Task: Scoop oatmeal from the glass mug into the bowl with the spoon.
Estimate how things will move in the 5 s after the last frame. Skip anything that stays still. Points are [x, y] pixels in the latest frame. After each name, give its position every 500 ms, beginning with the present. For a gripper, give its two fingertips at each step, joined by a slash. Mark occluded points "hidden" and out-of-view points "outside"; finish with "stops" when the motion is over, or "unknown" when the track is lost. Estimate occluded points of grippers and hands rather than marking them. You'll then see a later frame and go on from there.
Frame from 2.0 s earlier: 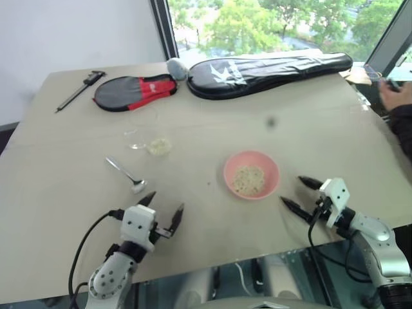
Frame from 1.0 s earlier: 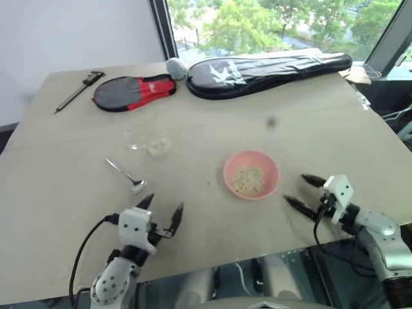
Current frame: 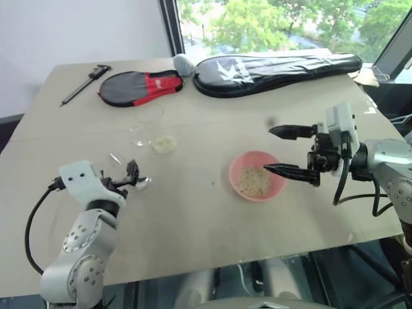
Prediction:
metal spoon: [132, 172] [132, 172] hidden [97, 167] [162, 160] [204, 178] [213, 183] [212, 187] [223, 147] [242, 127] [257, 109]
left gripper: [102, 170]/[133, 160] [120, 174]/[141, 168] [114, 174]/[119, 172] [99, 169]/[103, 167] [161, 160]/[165, 160] [204, 176]/[208, 180] [212, 181]/[216, 185] [212, 186]/[215, 191] [160, 147]/[177, 156] [126, 139]/[149, 144] [104, 140]/[129, 141]
right gripper: [263, 166]/[268, 131] [255, 176]/[259, 138] [254, 176]/[259, 139] [252, 174]/[257, 137] [240, 157]/[245, 129] [224, 149]/[226, 134] [211, 162]/[212, 150] [209, 160]/[210, 156] [230, 122]/[232, 120] [251, 104]/[254, 102] [268, 88]/[270, 86]

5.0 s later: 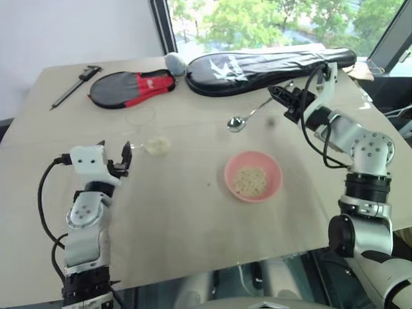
metal spoon: [257, 109] [261, 107] [257, 101] [222, 88] [214, 119] [215, 129] [217, 132] [226, 121] [239, 112] [250, 105] [257, 101]
clear glass mug: [147, 131] [148, 131] [153, 133] [187, 130] [205, 132] [211, 134] [210, 136] [212, 137] [215, 136] [222, 135] [223, 135]
left gripper: [104, 140]/[129, 141] [123, 134]/[132, 133] [129, 125]/[133, 125] [168, 117]/[172, 119] [188, 117]/[192, 119] [194, 116]/[197, 119] [195, 116]/[199, 118] [197, 116]/[201, 118] [197, 116]/[201, 119] [202, 116]/[206, 119] [203, 117]/[207, 120]
right gripper: [268, 88]/[270, 86] [271, 86]/[274, 84] [268, 79]/[271, 77] [228, 63]/[230, 60] [206, 106]/[209, 102] [205, 121]/[207, 117] [215, 116]/[217, 113] [231, 98]/[233, 96] [248, 89]/[250, 87] [259, 82]/[262, 80] [267, 78]/[269, 76]

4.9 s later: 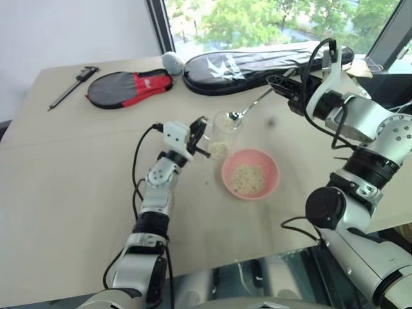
metal spoon: [256, 101] [260, 100] [264, 116] [271, 136] [271, 145] [267, 140] [264, 128] [253, 107] [237, 110] [218, 136] [215, 141]
clear glass mug: [223, 135] [223, 135] [222, 136] [221, 136] [220, 135] [218, 136] [217, 136] [216, 138] [213, 140] [209, 143] [209, 144]
left gripper: [203, 117]/[207, 120] [203, 117]/[207, 120] [202, 117]/[206, 120] [202, 117]/[206, 120] [202, 117]/[205, 120] [200, 118]/[204, 120] [198, 119]/[202, 122] [196, 122]/[200, 125] [192, 125]/[199, 129] [186, 128]/[198, 136] [173, 144]/[187, 149]
right gripper: [266, 79]/[268, 76] [271, 78]/[274, 75] [277, 92]/[279, 89] [280, 112]/[282, 110] [271, 122]/[274, 120] [265, 117]/[268, 115] [266, 104]/[268, 102] [258, 82]/[261, 80] [243, 74]/[251, 70] [228, 68]/[247, 63] [250, 89]/[269, 82]

